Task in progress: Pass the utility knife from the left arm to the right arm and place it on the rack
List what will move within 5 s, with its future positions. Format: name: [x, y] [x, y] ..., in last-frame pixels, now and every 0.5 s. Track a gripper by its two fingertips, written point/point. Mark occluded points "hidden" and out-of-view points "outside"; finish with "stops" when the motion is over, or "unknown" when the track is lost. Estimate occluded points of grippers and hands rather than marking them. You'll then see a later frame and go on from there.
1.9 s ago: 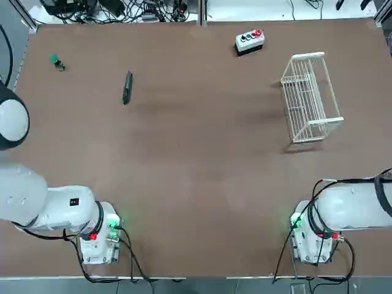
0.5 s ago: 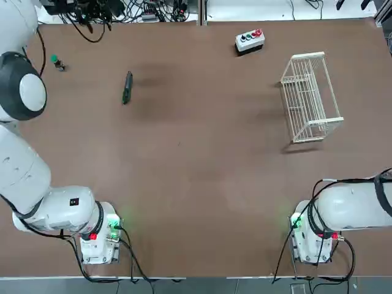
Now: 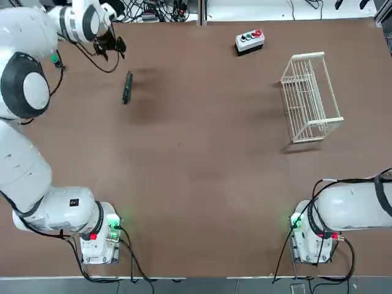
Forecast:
dark green utility knife: [127, 88] [127, 88] [127, 88] [127, 88] [127, 88] [127, 88] [127, 88] [127, 73] [138, 55] [164, 39] [190, 28]
left gripper: [107, 61]/[124, 58] [112, 71]/[128, 69] [116, 78]/[132, 77] [119, 81]/[133, 81] [122, 84]/[133, 83] [124, 84]/[131, 84] [125, 85]/[130, 84] [124, 70]/[130, 70] [133, 53]/[139, 50] [160, 43]/[162, 37] [184, 37]/[184, 29]
right gripper: [337, 9]/[361, 9] [337, 8]/[362, 8] [337, 8]/[363, 8] [339, 8]/[364, 8] [339, 8]/[364, 8] [338, 9]/[363, 9] [334, 11]/[359, 11] [332, 13]/[356, 12] [324, 17]/[346, 10] [301, 19]/[313, 7] [268, 24]/[275, 10]

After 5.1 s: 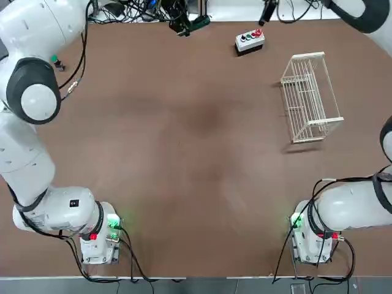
dark green utility knife: [194, 26] [205, 28] [206, 29] [207, 30] [208, 31] [208, 31] [208, 31] [208, 31] [209, 31] [216, 29] [258, 17]
left gripper: [187, 36]/[187, 28] [197, 39]/[197, 31] [198, 40]/[198, 32] [200, 41]/[200, 33] [201, 41]/[201, 33] [202, 41]/[202, 33] [201, 41]/[201, 33] [201, 41]/[202, 32] [198, 39]/[203, 26] [196, 36]/[202, 15] outside
right gripper: [261, 25]/[267, 11] [233, 25]/[238, 12] [217, 29]/[222, 15] [211, 34]/[216, 20] [208, 37]/[213, 23] [208, 39]/[212, 24] [208, 38]/[210, 29] [208, 38]/[209, 30] [207, 39]/[209, 31] [215, 36]/[216, 28] [255, 23]/[255, 15]

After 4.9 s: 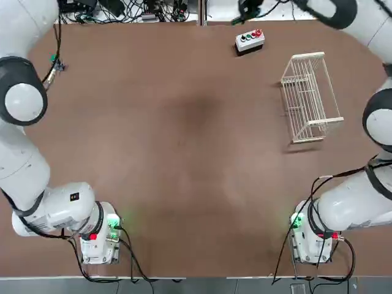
dark green utility knife: [246, 17] [304, 18] [318, 53] [315, 66] [312, 71] [312, 74] [310, 80] [309, 83] stops
right gripper: [243, 23]/[243, 15] [306, 23]/[303, 16] [321, 57]/[317, 51] [318, 70]/[314, 64] [312, 74]/[312, 68] [309, 77]/[314, 73] [307, 83]/[313, 80] [305, 86]/[313, 84] [302, 86]/[315, 87] [304, 78]/[320, 80] [323, 34]/[344, 35]

